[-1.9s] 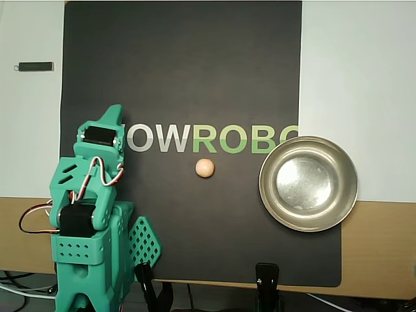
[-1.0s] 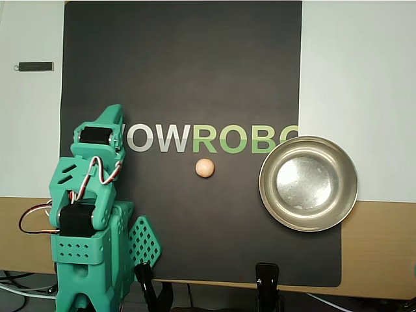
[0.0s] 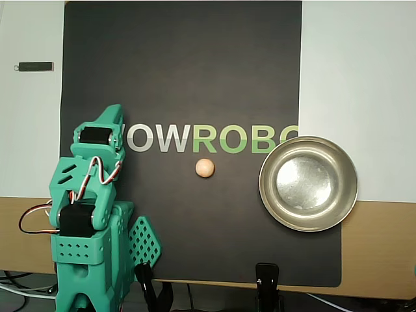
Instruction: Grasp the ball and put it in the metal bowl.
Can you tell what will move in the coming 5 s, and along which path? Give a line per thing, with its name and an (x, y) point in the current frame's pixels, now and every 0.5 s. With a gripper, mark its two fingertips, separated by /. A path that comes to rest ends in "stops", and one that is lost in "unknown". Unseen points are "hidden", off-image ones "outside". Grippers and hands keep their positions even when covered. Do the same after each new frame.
green robot gripper: (116, 105)/(118, 109) (116, 105)/(118, 109) (114, 106)/(115, 110) (117, 119)/(119, 123) (118, 134)/(120, 138) (128, 129)/(129, 133) (135, 125)/(136, 129) (141, 122)/(142, 126) (147, 118)/(148, 122) (150, 114)/(151, 118) (153, 110)/(154, 114)

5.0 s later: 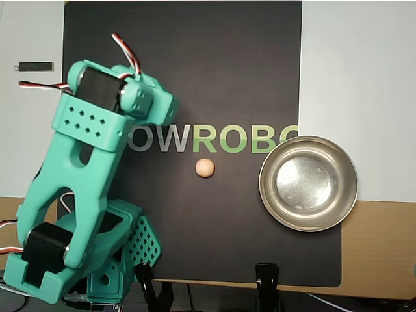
green robot gripper: (153, 110)/(154, 114) (155, 126)/(156, 130) (157, 142)/(158, 146) (164, 154)/(165, 158) (175, 162)/(177, 166) (185, 169)/(187, 173) (190, 172)/(192, 175) (196, 174)/(198, 177) (197, 174)/(199, 178) (196, 173)/(206, 187) (197, 172)/(209, 190)

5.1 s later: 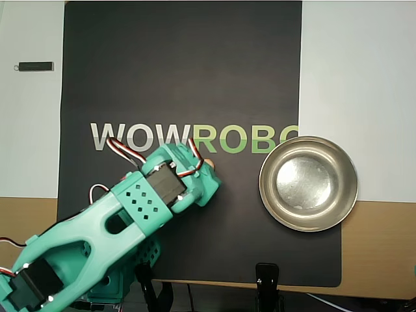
green robot gripper: (198, 172)/(209, 190) (198, 166)/(210, 185) (199, 165)/(210, 184) (200, 162)/(211, 181) (200, 162)/(211, 181) (200, 161)/(211, 181) (200, 161)/(212, 180) (200, 160)/(212, 179) (201, 161)/(212, 178) (201, 162)/(211, 177) (206, 162)/(215, 177)

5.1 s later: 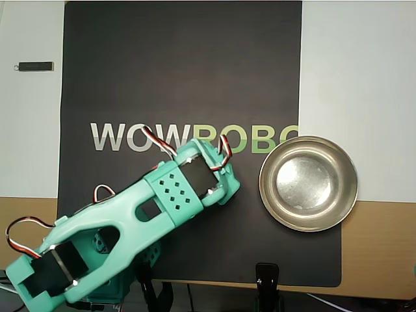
green robot gripper: (207, 162)/(216, 177) (212, 170)/(221, 186) (211, 171)/(221, 186) (211, 171)/(221, 186) (211, 171)/(220, 186) (240, 174)/(247, 190) (270, 178)/(273, 195) (289, 178)/(290, 196) (300, 176)/(302, 193) (310, 175)/(311, 192) (310, 175)/(311, 193)

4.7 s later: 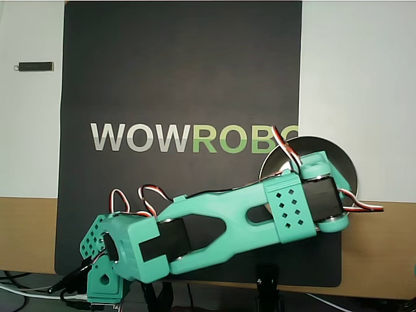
green robot gripper: (310, 175)/(311, 193) (310, 175)/(311, 194) (310, 175)/(311, 199) (311, 178)/(312, 202) (311, 178)/(313, 202) (309, 172)/(311, 196) (307, 165)/(309, 189) (283, 139)/(289, 162) (237, 111)/(246, 131) (184, 91)/(195, 108) (152, 83)/(160, 97)

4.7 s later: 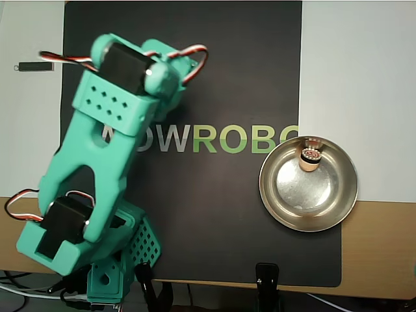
green robot gripper: (163, 83)/(174, 98) (144, 83)/(151, 96) (125, 82)/(127, 94) (106, 82)/(104, 92) (110, 87)/(108, 94) (114, 90)/(112, 96) (115, 94)/(114, 98) (117, 104)/(116, 109) stops

